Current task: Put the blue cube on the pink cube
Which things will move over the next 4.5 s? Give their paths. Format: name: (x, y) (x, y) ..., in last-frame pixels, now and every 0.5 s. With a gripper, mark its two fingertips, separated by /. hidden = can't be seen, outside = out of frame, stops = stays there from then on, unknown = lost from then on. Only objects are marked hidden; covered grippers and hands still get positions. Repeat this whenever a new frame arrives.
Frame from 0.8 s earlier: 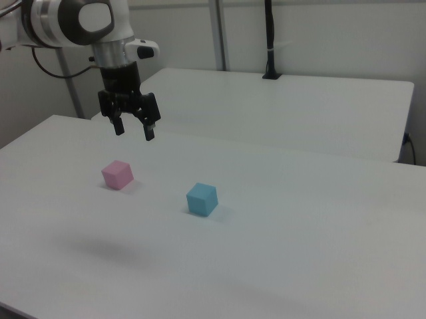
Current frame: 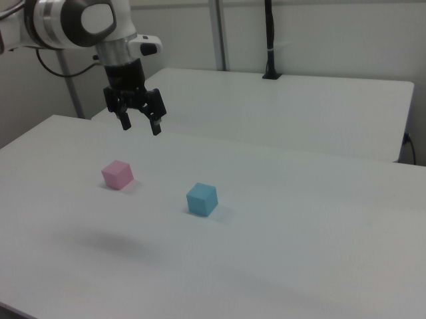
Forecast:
blue cube: (202, 199) (202, 199) (202, 196) (202, 192) (201, 188) (150, 171) (111, 158) stops
gripper: (156, 134)/(128, 129) (192, 150)/(166, 145) (218, 186)/(192, 182) (211, 196)/(187, 194) (213, 188)/(195, 187) (152, 153)/(136, 151) (119, 160)/(104, 157) (120, 161)/(107, 158) (120, 156)/(105, 153) (122, 156)/(101, 151)

